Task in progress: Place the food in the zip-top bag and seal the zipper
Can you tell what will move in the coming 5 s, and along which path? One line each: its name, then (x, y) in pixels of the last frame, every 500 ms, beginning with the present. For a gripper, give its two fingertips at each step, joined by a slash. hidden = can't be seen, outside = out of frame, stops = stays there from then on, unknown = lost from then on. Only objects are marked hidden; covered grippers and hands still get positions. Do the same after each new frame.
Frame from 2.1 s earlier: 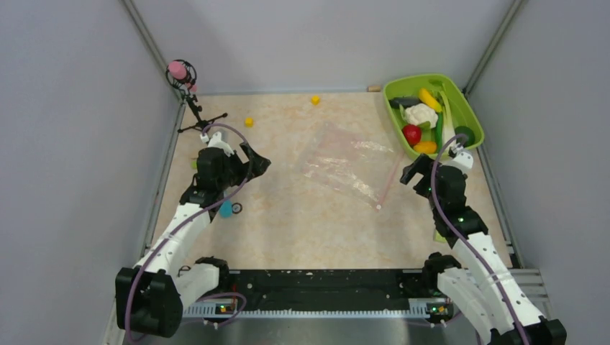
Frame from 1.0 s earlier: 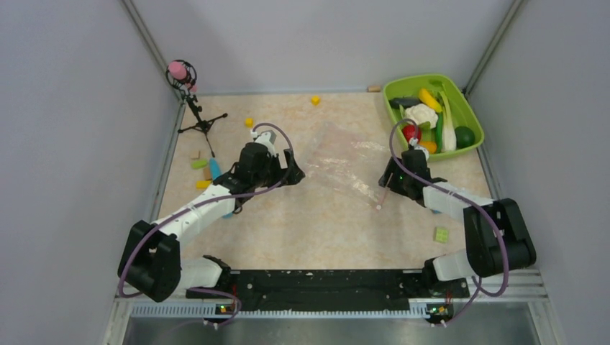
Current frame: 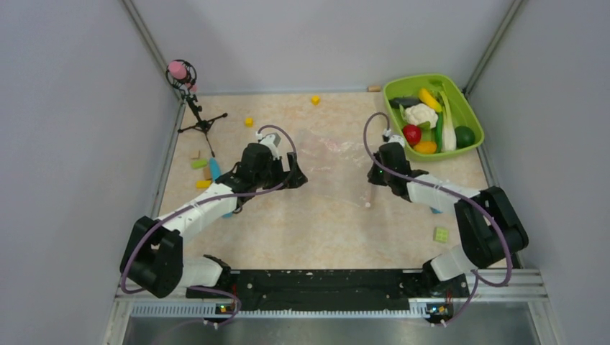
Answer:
clear zip-top bag: (333, 168) (307, 188) (301, 194) (299, 195) (303, 193) (306, 193) (307, 193) (305, 191) (301, 185) stops
robot's left gripper: (284, 182)/(307, 180) (297, 171)/(316, 172) (310, 169)/(331, 169) (317, 172)/(326, 172) (323, 172)/(323, 172) (322, 181)/(322, 181) (323, 182)/(323, 182) (322, 182)/(322, 182) (302, 174)/(302, 174) (286, 168)/(288, 168) (300, 184)/(317, 185)
robot's right gripper: (369, 175)/(369, 175) (339, 176)/(339, 176) (330, 185)/(330, 185) (327, 188)/(327, 187) (322, 193)/(333, 181) (339, 168)/(363, 162) (329, 162)/(354, 159) (323, 162)/(346, 160) (337, 172)/(342, 171) (339, 173)/(339, 173) (326, 177)/(326, 177)

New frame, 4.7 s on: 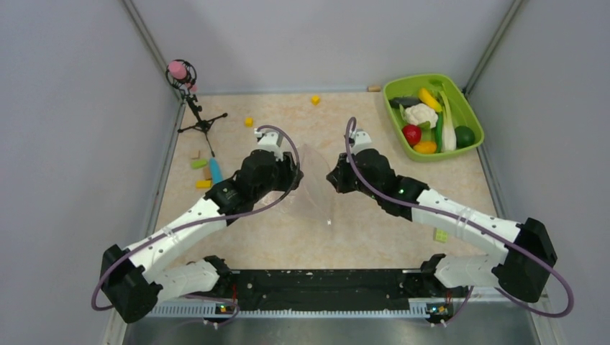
clear zip-top bag: (299, 181) (308, 181) (305, 162) (301, 158) (292, 159) (287, 160) (287, 163) (288, 167) (292, 168) (296, 171) (297, 172)
green plastic bin: (433, 116) (433, 116) (433, 116) (433, 116) (433, 116) (433, 117) (418, 136) (393, 163) (386, 170) stops
red tomato: (412, 134) (412, 134) (412, 134) (412, 134) hidden hidden hidden hidden (358, 190) stops
orange mango: (425, 148) (425, 148) (425, 148) (425, 148) hidden hidden (400, 175) (379, 200) (370, 207) stops
yellow squash: (430, 100) (430, 100) (430, 100) (430, 100) (430, 100) (430, 101) (417, 119) (394, 144) (387, 150) stops
celery bunch: (447, 122) (447, 122) (447, 122) (447, 122) (447, 122) (447, 123) (433, 140) (409, 167) (402, 175) stops
white cauliflower: (420, 115) (420, 115) (420, 115) (420, 115) (420, 115) (420, 116) (405, 134) (382, 160) (374, 167) stops
grey toy fish: (413, 102) (413, 102) (413, 102) (413, 102) (413, 102) (413, 102) (398, 119) (376, 143) (370, 149) stops
thin green cucumber: (439, 131) (439, 131) (439, 131) (439, 131) hidden (439, 131) (424, 149) (399, 178) (391, 187) stops
dark green avocado: (464, 136) (464, 136) (464, 136) (464, 136) (464, 136) (464, 137) (447, 158) hidden hidden (417, 196) (417, 196)
robot's left gripper: (290, 173)/(302, 174) (308, 191)/(324, 192) (290, 186)/(291, 186) (289, 181)/(290, 181) (284, 177)/(284, 177) (284, 182)/(284, 182) (286, 183)/(286, 183) (287, 186)/(287, 186) (292, 179)/(292, 179) (294, 183)/(295, 183) (296, 181)/(296, 181)
robot's right gripper: (328, 176)/(328, 176) (327, 174)/(327, 174) (344, 169)/(344, 169) (335, 172)/(356, 166) (387, 143)/(412, 145) (398, 145)/(417, 147) (381, 163)/(390, 164) (343, 207)/(355, 206) (350, 181)/(374, 181) (350, 185)/(371, 195) (350, 178)/(367, 191)

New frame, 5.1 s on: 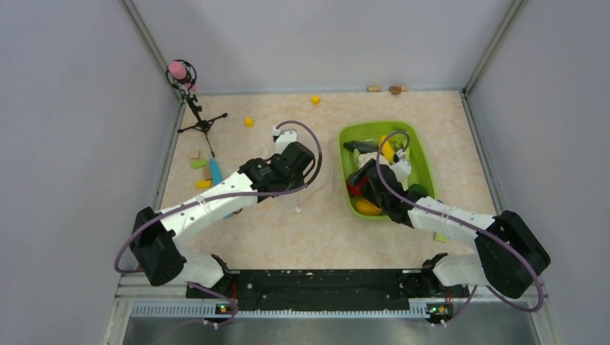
red tomato: (357, 186) (356, 184) (362, 179) (344, 177) (309, 180) (295, 182) hidden hidden hidden hidden hidden
orange mango: (368, 207) (368, 206) (368, 206) (368, 206) (368, 206) (368, 206) (368, 206) (368, 205) (370, 204) (373, 197) (375, 194)
robot's right gripper: (351, 177)/(367, 190) (353, 174)/(368, 186) (359, 177)/(370, 184) (339, 177)/(350, 177) (310, 177)/(323, 174) (304, 172)/(327, 167) (351, 175)/(379, 176) (362, 198)/(390, 200) (359, 206)/(384, 197) (362, 200)/(386, 191) (363, 200)/(384, 193)

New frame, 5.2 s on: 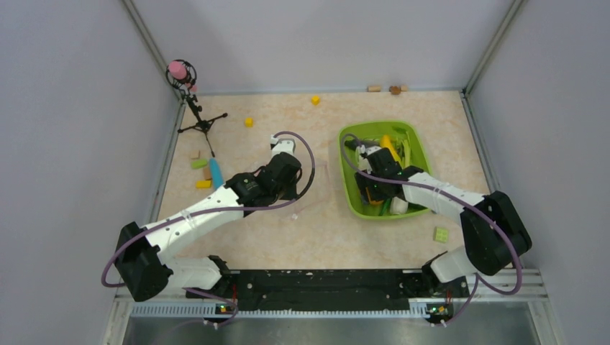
orange mango: (375, 194) (370, 184) (350, 183) (319, 186) (307, 185) (302, 189) (297, 193) hidden hidden hidden hidden
yellow squash: (390, 151) hidden hidden (391, 151) (391, 151) (392, 152) (392, 152) (392, 153) (392, 154) (390, 156) (373, 165)
robot's left gripper: (293, 188)/(293, 188) (293, 188)/(293, 188) (294, 189)/(294, 189) (298, 190)/(298, 190) (297, 189)/(297, 189) (295, 188)/(295, 188) (292, 187)/(293, 187) (281, 175)/(281, 175) stops
robot's right gripper: (364, 199)/(381, 193) (366, 189)/(383, 185) (348, 184)/(362, 179) (311, 194)/(323, 189) (300, 177)/(321, 175) (338, 163)/(364, 164) (384, 154)/(411, 162) (378, 136)/(399, 139) (384, 147)/(393, 147) (384, 146)/(391, 146) (372, 154)/(378, 154)

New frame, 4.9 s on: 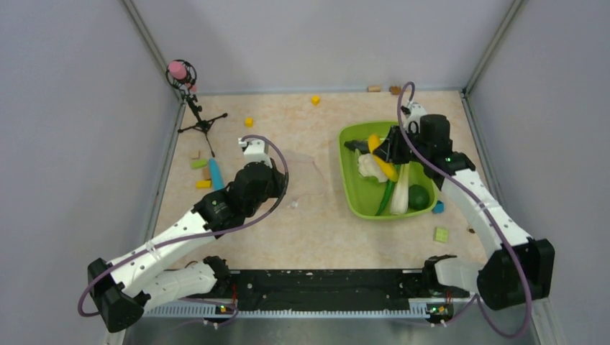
yellow squash: (381, 158) (340, 194) (323, 189) (317, 187) (309, 196) (294, 201) stops
robot's left gripper: (283, 176)/(283, 176) (286, 178)/(286, 178) (296, 183)/(296, 183) (302, 186)/(302, 186) (306, 189)/(306, 189) (300, 184)/(300, 184) stops
robot's right gripper: (376, 151)/(382, 151) (338, 194)/(339, 190) (318, 185)/(320, 183) (307, 179)/(312, 179) (303, 166)/(311, 170) (307, 165)/(322, 168) (366, 155)/(394, 160) (392, 168)/(417, 178) (400, 168)/(418, 176) (401, 173)/(413, 178) (399, 176)/(404, 179)

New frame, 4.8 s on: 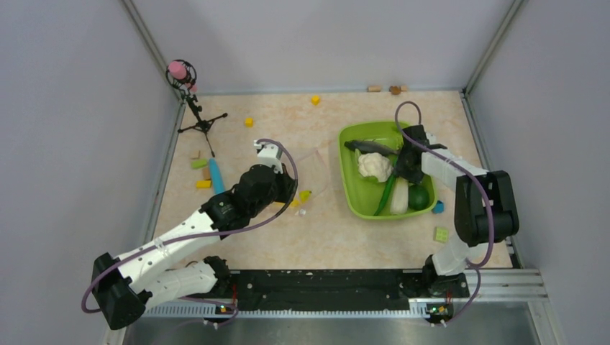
clear zip-top bag: (295, 181) (298, 181) (310, 178) (312, 182) (316, 185) (317, 188) (315, 188) (310, 192) (309, 201) (311, 208) (312, 208)
red tomato: hidden hidden (290, 189) hidden (294, 189) (297, 189) (303, 185) hidden hidden hidden hidden
yellow squash: (292, 199) (295, 199) (314, 201) (314, 202) (317, 205) (319, 208) (318, 209) (316, 213) (310, 219) (305, 221) (304, 219)
celery bunch: (402, 175) (407, 168) (425, 138) (396, 113) (335, 124) (331, 163) (327, 178) (336, 200) (341, 226) (339, 238) (339, 235)
robot's left gripper: (296, 183)/(296, 183) (297, 183)/(297, 183) (303, 172)/(303, 172) (311, 182)/(311, 182) (314, 181)/(314, 181) (313, 180)/(314, 180) (311, 178)/(311, 178) (310, 178)/(310, 178) (321, 204)/(321, 204) (324, 208)/(324, 208) (324, 208)/(325, 208)
robot's right gripper: (398, 176)/(409, 180) (406, 164)/(411, 167) (421, 140)/(427, 142) (385, 119)/(389, 117) (327, 137)/(331, 131) (312, 170)/(318, 154) (305, 166)/(313, 147) (322, 190)/(328, 175) (340, 201)/(348, 189) (334, 235)/(341, 226) (337, 236)/(345, 231)

